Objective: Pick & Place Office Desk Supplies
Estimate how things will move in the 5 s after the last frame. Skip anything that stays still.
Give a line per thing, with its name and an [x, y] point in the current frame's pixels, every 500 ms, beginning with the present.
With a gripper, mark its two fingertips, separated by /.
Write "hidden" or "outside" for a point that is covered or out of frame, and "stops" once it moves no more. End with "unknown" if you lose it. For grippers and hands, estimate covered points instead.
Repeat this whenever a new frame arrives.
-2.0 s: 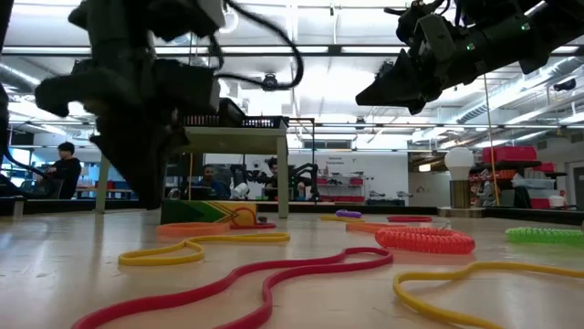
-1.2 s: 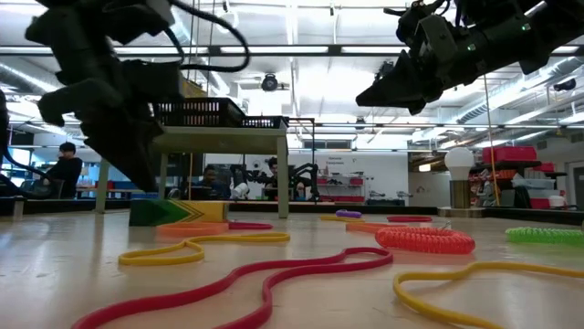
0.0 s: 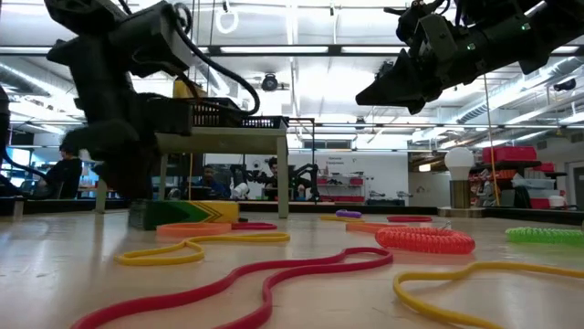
yellow and green crayon box: [183, 215] [188, 216] [188, 216] [185, 216] [185, 208] [197, 186] [209, 163] [211, 165] [211, 173] [211, 182] [191, 216]
wide orange rubber band: [193, 229] [214, 230] stops
dark red hair tie: [248, 226] [267, 226] stops
robot's left gripper: [147, 219]/[145, 220] [201, 161]/[198, 159] [224, 198]/[219, 195] [219, 217]/[211, 212] [197, 202]/[196, 202] [212, 156]/[212, 156] [211, 124]/[211, 124] [212, 150]/[212, 150] [212, 153]/[209, 161] [209, 140]/[202, 149] [225, 131]/[219, 133]

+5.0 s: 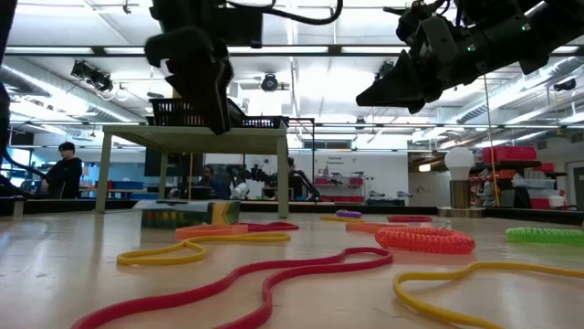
yellow and green crayon box: [191, 216] [191, 216] [191, 216] [192, 215] [193, 214] [194, 214] [198, 209] [201, 182] [205, 163] [203, 160] [202, 151]
robot's left gripper: [225, 131]/[219, 133] [173, 160]/[153, 179] [179, 188]/[167, 208] [163, 177]/[163, 177] [170, 144]/[167, 148] [171, 191]/[154, 218] [173, 203]/[173, 205] [185, 150]/[185, 150] [201, 121]/[201, 121] [205, 120]/[205, 120] [205, 110]/[205, 110]
robot's right gripper: [357, 100]/[357, 100] [357, 99]/[357, 100] [356, 97]/[356, 98] [356, 97]/[356, 98] [350, 113]/[350, 115] [347, 115]/[347, 117] [347, 115]/[347, 117] [338, 124]/[338, 124] [252, 155]/[260, 150] [230, 149]/[237, 148] [228, 148]/[240, 148]

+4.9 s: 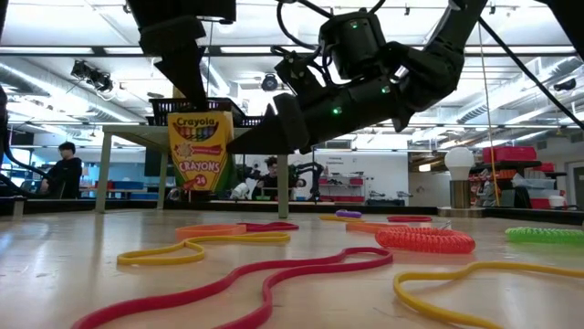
yellow and green crayon box: [202, 151] [205, 152] [215, 151] [225, 150] [234, 178] [235, 181] [235, 181] [235, 181] [235, 181] [235, 172] [235, 127]
robot's left gripper: [205, 110]/[205, 110] [204, 112]/[204, 112] [209, 112]/[209, 112] [185, 110]/[180, 108] [177, 103]/[164, 96] [182, 102]/[170, 96] [220, 70]/[219, 59] [225, 96]/[226, 94] [233, 106]/[240, 97] [235, 141]/[247, 136] [235, 164]/[243, 162]
robot's right gripper: [228, 147]/[239, 148] [226, 143]/[236, 145] [224, 133]/[229, 136] [245, 130]/[240, 133] [253, 158]/[248, 159] [253, 169]/[246, 169] [274, 148]/[268, 147] [360, 107]/[360, 107] [374, 100]/[374, 100] stops

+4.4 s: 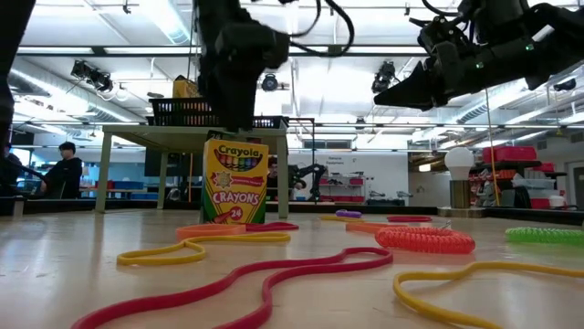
yellow and green crayon box: [235, 181] [235, 136] [235, 91] [235, 47] [231, 60] [227, 74] [219, 78] [210, 82] [209, 89] [204, 99] [202, 100]
robot's left gripper: [234, 136]/[247, 129] [236, 162]/[245, 161] [230, 138]/[233, 136] [226, 37]/[232, 33] [223, 55]/[229, 53] [220, 62]/[226, 61] [222, 66]/[228, 64] [202, 74]/[208, 74] [204, 82]/[210, 82] [198, 90]/[205, 90] [195, 92]/[203, 93]

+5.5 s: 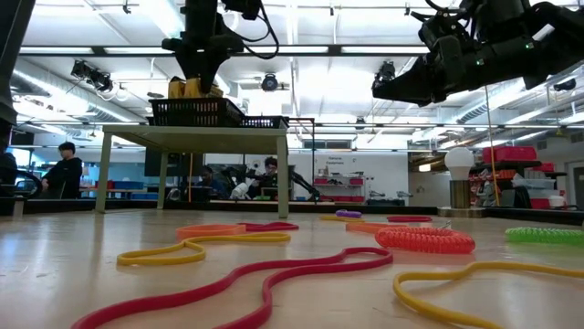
robot's left gripper: [194, 91]/[206, 92] [210, 69]/[220, 68] [216, 87]/[216, 87] [217, 104]/[217, 104] [212, 111]/[212, 111] [211, 106]/[211, 107] [246, 50]/[246, 50] [296, 50]/[296, 50] [264, 68]/[264, 66] [247, 82]/[247, 81] [245, 92]/[244, 91]
robot's right gripper: [372, 93]/[372, 93] [372, 93]/[372, 93] [372, 93]/[372, 93] [373, 93]/[372, 93] [372, 93]/[372, 93] [373, 93]/[372, 93] [373, 93]/[373, 93] [373, 97]/[373, 97] [390, 119]/[390, 119] [387, 187]/[390, 190] [372, 229]/[377, 228]

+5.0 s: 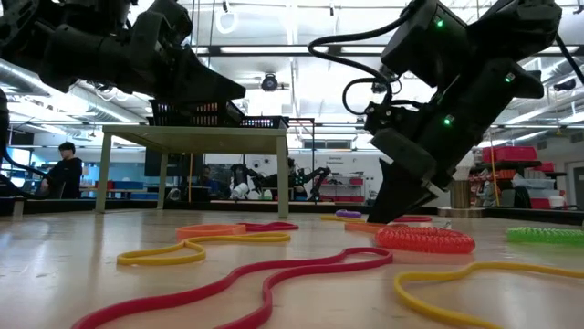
orange rubber band: [376, 228] [374, 228] [375, 228] [359, 207] [327, 139] [289, 84] [266, 108] hidden hidden hidden hidden
robot's right gripper: [372, 229]/[377, 228] [375, 225]/[380, 225] [385, 225]/[388, 224] [377, 225]/[377, 225] [327, 134]/[327, 134] [295, 78]/[295, 78] [271, 104]/[272, 104] [265, 105]/[274, 107] [307, 93]/[308, 93] [364, 98]/[364, 98] [422, 120]/[422, 121]

